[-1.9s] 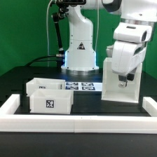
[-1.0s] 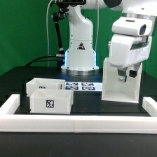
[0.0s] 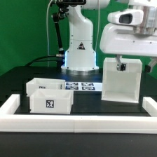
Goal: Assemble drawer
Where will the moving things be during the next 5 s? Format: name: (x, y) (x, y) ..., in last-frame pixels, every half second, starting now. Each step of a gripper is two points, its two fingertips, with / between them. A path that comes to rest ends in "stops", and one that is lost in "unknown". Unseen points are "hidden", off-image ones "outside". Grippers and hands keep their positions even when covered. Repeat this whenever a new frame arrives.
white drawer housing: (122, 80) (122, 80) (122, 80) (122, 80) (122, 80) (122, 80) (123, 80) (121, 83) (124, 89) (122, 93) (121, 92)
gripper: (124, 69)/(147, 70) (125, 54)/(147, 56) (125, 54)/(147, 55) (128, 59)/(149, 60) (130, 65)/(151, 65) (139, 66)/(142, 66) (140, 66)/(141, 66) (138, 68)/(139, 68) (142, 72)/(143, 72) (143, 76)/(144, 76) (142, 76)/(143, 76)

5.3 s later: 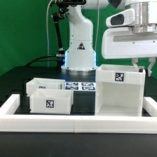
white drawer housing: (120, 92) (117, 91) (122, 90) (129, 91) (134, 92) (136, 94) (138, 95) stops
gripper: (143, 76)/(145, 76) (139, 77)/(140, 77) (141, 75)/(143, 75) (142, 76)/(143, 76) (144, 79)/(144, 79) (147, 81)/(147, 82) (150, 84)/(151, 85) (149, 84)/(153, 86) (145, 71)/outside (139, 63)/outside (126, 62)/(155, 61)

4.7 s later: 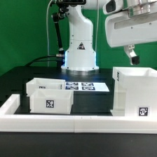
white drawer with knob: (51, 101) (51, 101) (51, 101) (51, 101) (51, 101) (51, 101) (51, 101) (51, 101) (51, 101) (51, 102) (55, 101)
gripper: (139, 64)/outside (119, 65)/(148, 63) (106, 64)/(133, 61) (72, 73)/(98, 70) (69, 78)/(95, 75) (58, 88)/(83, 86) (57, 100)/(81, 99) (56, 104)/(80, 103) (67, 104)/(70, 103) (68, 104)/(69, 103) (70, 102)/(71, 102)

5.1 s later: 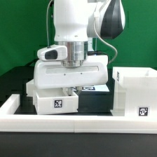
white drawer with knob: (55, 101) (57, 100) (64, 100) (72, 99) (78, 102) (87, 104) (89, 106) (96, 106) (99, 107) (102, 108) (103, 109)
gripper: (71, 102)/(72, 102) (70, 100)/(71, 100) (70, 97)/(71, 97) (71, 98)/(71, 97) (72, 100)/(72, 100) (82, 101)/(82, 101) (82, 102)/(82, 102) (89, 103)/(89, 103) (89, 104)/(89, 103) (94, 105)/(94, 104) (96, 106)/(96, 106)

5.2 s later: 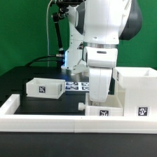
white drawer with knob: (104, 109) (102, 109) (104, 109) (104, 110) (104, 110) (105, 110) stops
gripper: (95, 106)/(95, 105) (94, 106)/(94, 106) (96, 107)/(96, 106) (95, 107)/(95, 106) (94, 107)/(94, 106) (95, 107)/(95, 106) (98, 107)/(98, 106) (97, 107)/(97, 107) (97, 108)/(95, 102) (94, 99)/(91, 91) (81, 97)/(79, 88)

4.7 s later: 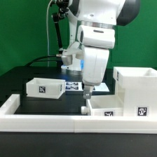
white drawer with knob: (106, 111) (106, 111) (106, 111) (106, 111) (106, 111) (110, 110) (122, 110) (130, 109) stops
gripper: (87, 97)/(85, 89) (79, 97)/(78, 88) (70, 105)/(68, 95) (81, 114)/(77, 102) (82, 115)/(78, 105) (89, 115)/(85, 105) (102, 115)/(98, 105) (111, 115)/(106, 105) (110, 115)/(105, 105) (79, 108)/(78, 99) (67, 90)/(71, 84)

